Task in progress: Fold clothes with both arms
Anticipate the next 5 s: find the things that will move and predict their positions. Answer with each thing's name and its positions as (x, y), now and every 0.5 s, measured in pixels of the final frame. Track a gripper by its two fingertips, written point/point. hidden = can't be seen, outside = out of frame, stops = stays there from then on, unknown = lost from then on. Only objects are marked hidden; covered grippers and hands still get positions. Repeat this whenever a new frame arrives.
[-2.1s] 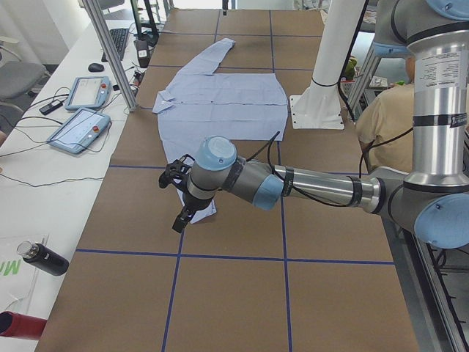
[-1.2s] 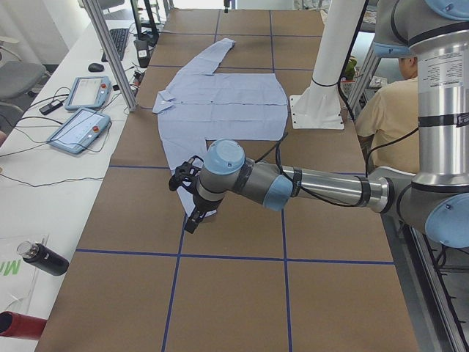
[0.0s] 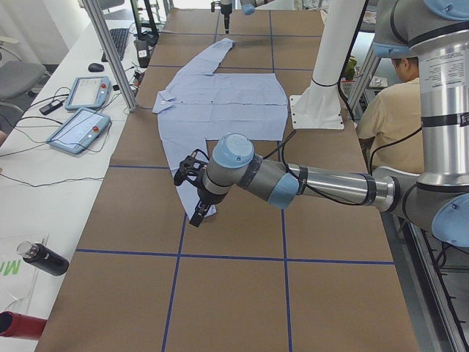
robot's right gripper: (228, 34)/(228, 28) (223, 36)/(225, 31) (222, 38)/(224, 33) (223, 40)/(225, 36) (224, 42)/(226, 38) (224, 42)/(226, 39) (223, 40)/(223, 40) (217, 35)/(217, 34) (204, 46)/(204, 46) (193, 53)/(194, 53) (188, 69)/(189, 69)

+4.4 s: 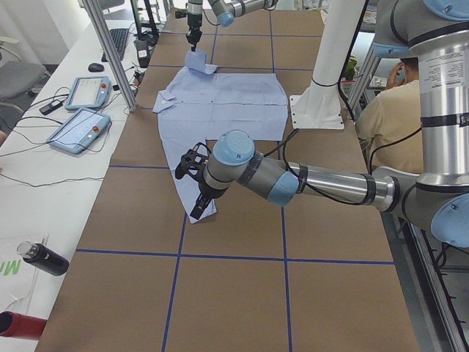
robot's left gripper: (195, 214)/(208, 191) (194, 213)/(207, 191) (194, 214)/(207, 192) (194, 214)/(207, 192) (194, 214)/(207, 191) (194, 213)/(207, 191) (196, 211)/(209, 189) (180, 222)/(193, 200) (181, 212)/(190, 193) (187, 221)/(194, 205) (191, 223)/(196, 210)
robot's right gripper: (194, 52)/(194, 52) (189, 67)/(190, 67) (189, 77)/(189, 77) (190, 86)/(191, 86) (192, 93)/(192, 92) (185, 99)/(187, 97) (179, 99)/(188, 95) (184, 91)/(194, 87) (190, 82)/(199, 79) stops

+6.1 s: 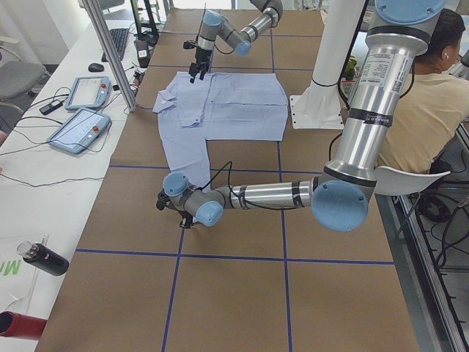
light blue long-sleeved shirt: (213, 119) (213, 119) (213, 119) (213, 119) (213, 119) (213, 118) (214, 116) (216, 114) (217, 111) (219, 109) (219, 108)
robot's left gripper: (192, 224)/(196, 213) (192, 224)/(196, 214) (192, 225)/(196, 214) (193, 225)/(197, 214) (195, 221)/(195, 220) (194, 216)/(194, 216) (190, 187)/(190, 187) (187, 133)/(187, 133) (199, 97)/(199, 96) (195, 80)/(195, 80) (189, 72)/(189, 72)
robot's right gripper: (192, 83)/(201, 80) (193, 83)/(201, 81) (193, 84)/(202, 81) (193, 84)/(202, 81) (193, 83)/(202, 81) (194, 82)/(202, 80) (197, 71)/(205, 69) (198, 58)/(205, 57) (199, 53)/(205, 50) (202, 43)/(207, 40) (205, 41)/(209, 37)

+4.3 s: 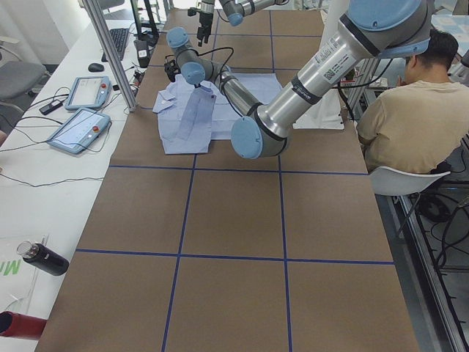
robot's left gripper: (199, 86)/(199, 86) (192, 75)/(192, 75) (190, 69)/(190, 69) (196, 66)/(196, 66) (198, 66)/(198, 66) (198, 67)/(198, 67) (201, 67)/(199, 64) (204, 66)/(199, 55) (212, 82)/(208, 70) (216, 91)/(214, 77) (218, 92)/(216, 76)
robot's right gripper: (201, 47)/(206, 44) (204, 41)/(209, 38) (205, 41)/(210, 37) (205, 38)/(209, 35) (204, 34)/(209, 31) (204, 34)/(209, 32) (205, 34)/(209, 32) (207, 40)/(213, 37) (224, 59)/(233, 57) (253, 71)/(262, 68) (265, 73)/(272, 70)

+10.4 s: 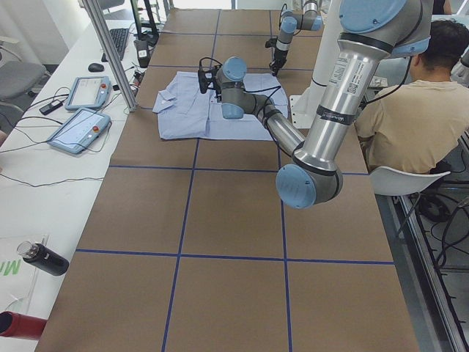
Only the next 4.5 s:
robot's left gripper: (216, 97)/(214, 79) (216, 95)/(214, 78) (228, 102)/(226, 82) (259, 120)/(256, 102) (279, 131)/(274, 116) (280, 136)/(275, 126) (281, 142)/(276, 133) (282, 143)/(278, 135) stops

